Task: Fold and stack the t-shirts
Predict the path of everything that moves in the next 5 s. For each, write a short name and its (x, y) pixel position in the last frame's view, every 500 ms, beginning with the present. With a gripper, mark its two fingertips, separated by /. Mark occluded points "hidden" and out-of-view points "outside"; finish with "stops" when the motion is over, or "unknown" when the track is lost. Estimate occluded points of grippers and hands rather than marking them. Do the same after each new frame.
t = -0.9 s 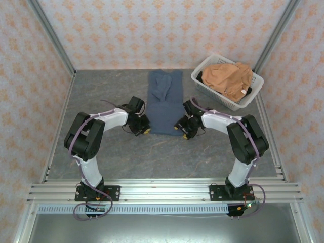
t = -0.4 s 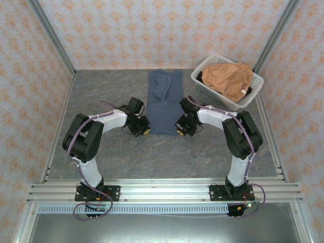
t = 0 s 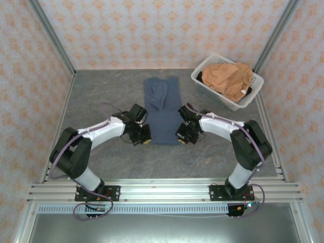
blue t-shirt: (163, 111) (158, 130) (157, 129) (157, 128) (157, 125) (157, 122) (156, 119) (153, 116) (115, 95) (103, 89) (102, 87)
robot's left gripper: (149, 140)/(149, 140) (144, 155)/(144, 155) (140, 147)/(140, 147) (137, 118)/(137, 118) (133, 108)/(139, 102) (148, 141)/(154, 131) (159, 143)/(161, 132) (157, 131)/(157, 129) (118, 107)/(118, 105) (103, 103)/(104, 101) (99, 101)/(104, 93)
robot's right gripper: (181, 141)/(181, 141) (183, 152)/(183, 152) (179, 137)/(179, 137) (173, 113)/(173, 113) (167, 95)/(174, 102) (179, 108)/(186, 116) (180, 114)/(187, 122) (181, 116)/(188, 124) (181, 115)/(188, 124) (178, 112)/(185, 120) (177, 100)/(183, 108)

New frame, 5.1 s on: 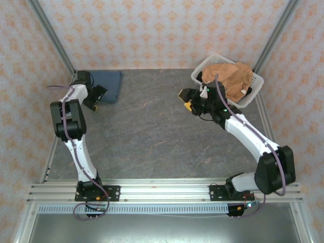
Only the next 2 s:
robot's left gripper: (97, 106)/(104, 94) (92, 107)/(104, 92) (82, 132)/(100, 124) (89, 119)/(106, 114) (93, 116)/(110, 112)
robot's right gripper: (179, 95)/(185, 103) (188, 85)/(199, 96) (221, 120)/(239, 126) (222, 114)/(239, 119) (221, 110)/(238, 116)

